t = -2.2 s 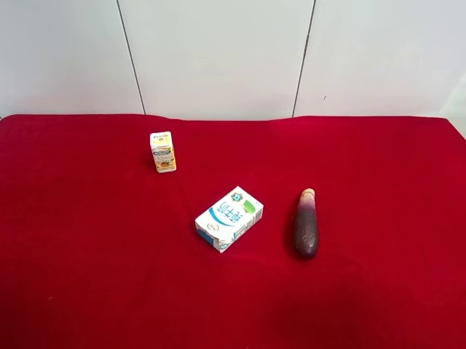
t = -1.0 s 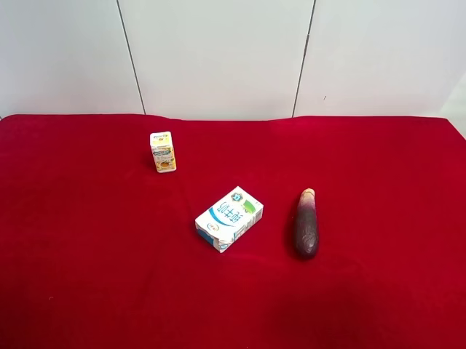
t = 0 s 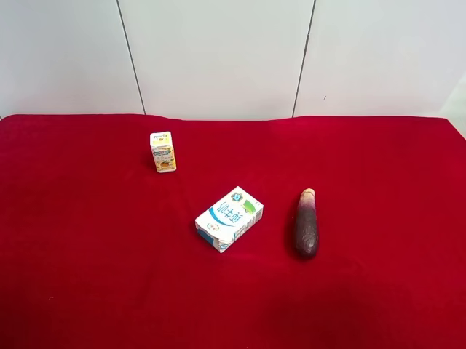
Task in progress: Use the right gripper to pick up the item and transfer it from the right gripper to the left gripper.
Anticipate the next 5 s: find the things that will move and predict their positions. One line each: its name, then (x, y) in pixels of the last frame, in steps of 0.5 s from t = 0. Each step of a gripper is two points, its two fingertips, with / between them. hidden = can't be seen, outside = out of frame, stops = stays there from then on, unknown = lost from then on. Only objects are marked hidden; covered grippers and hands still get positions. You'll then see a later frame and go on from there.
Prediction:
right gripper: outside outside (401, 184)/(450, 182) (351, 201)/(414, 200) (323, 211)/(385, 214) (297, 221)/(356, 229) (288, 226)/(345, 234) (290, 233)/(347, 240) (293, 235)/(351, 243) (296, 239)/(354, 246) (297, 244)/(355, 251)

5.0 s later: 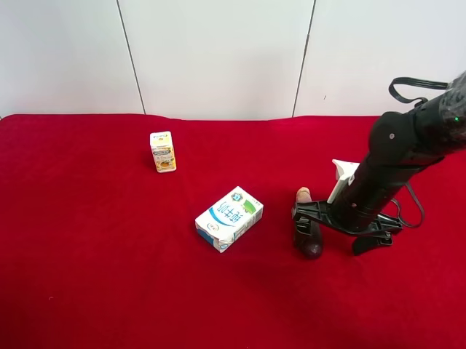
purple eggplant: (308, 225) (316, 223) (323, 222) (321, 196) (282, 138) (209, 78) (178, 67) (170, 73) stops
right gripper: (297, 244)/(355, 251) (311, 247)/(344, 251) (317, 248)/(345, 252) (318, 224)/(345, 226) (285, 174)/(307, 173) (218, 126)/(241, 124) (189, 115)/(214, 116) (181, 118)/(208, 121) (181, 116)/(208, 119) stops

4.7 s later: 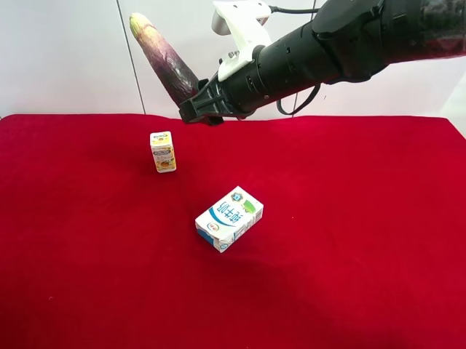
purple eggplant: (172, 69) (171, 70) (174, 68) (181, 63) (174, 64) (166, 63) (159, 62) (156, 60) (152, 60) (135, 47) (115, 82)
left gripper: outside (80, 91)/(37, 117) (156, 56)/(137, 92) (207, 34)/(178, 54) (200, 35)/(174, 49) (199, 44)/(178, 54) (198, 54)/(181, 60) (196, 54)/(181, 60) (192, 54)/(176, 60) (175, 40)/(159, 47) (156, 86)/(138, 87)
right gripper: (182, 113)/(208, 118) (183, 115)/(209, 119) (183, 115)/(209, 119) (181, 115)/(208, 119) (175, 118)/(202, 122) (166, 119)/(193, 123) (156, 119)/(184, 125) (151, 118)/(179, 124) (139, 124)/(169, 131) (206, 118)/(243, 118) (414, 100)/(465, 98)

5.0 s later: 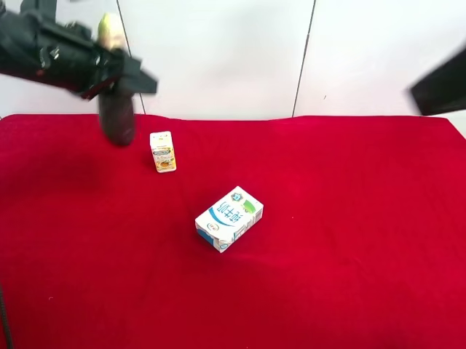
purple eggplant: (115, 82) (29, 161) (0, 188) (3, 197) (20, 196) (46, 191) (82, 217) (84, 219) (86, 221) stops
left gripper: (156, 86)/(138, 87) (71, 169)/(44, 163) (11, 204)/(0, 199) (12, 214)/(4, 207) (51, 210)/(26, 203) (75, 201)/(49, 194) (98, 202)/(42, 190) (60, 189)/(26, 178) (22, 175)/(9, 166) outside outside

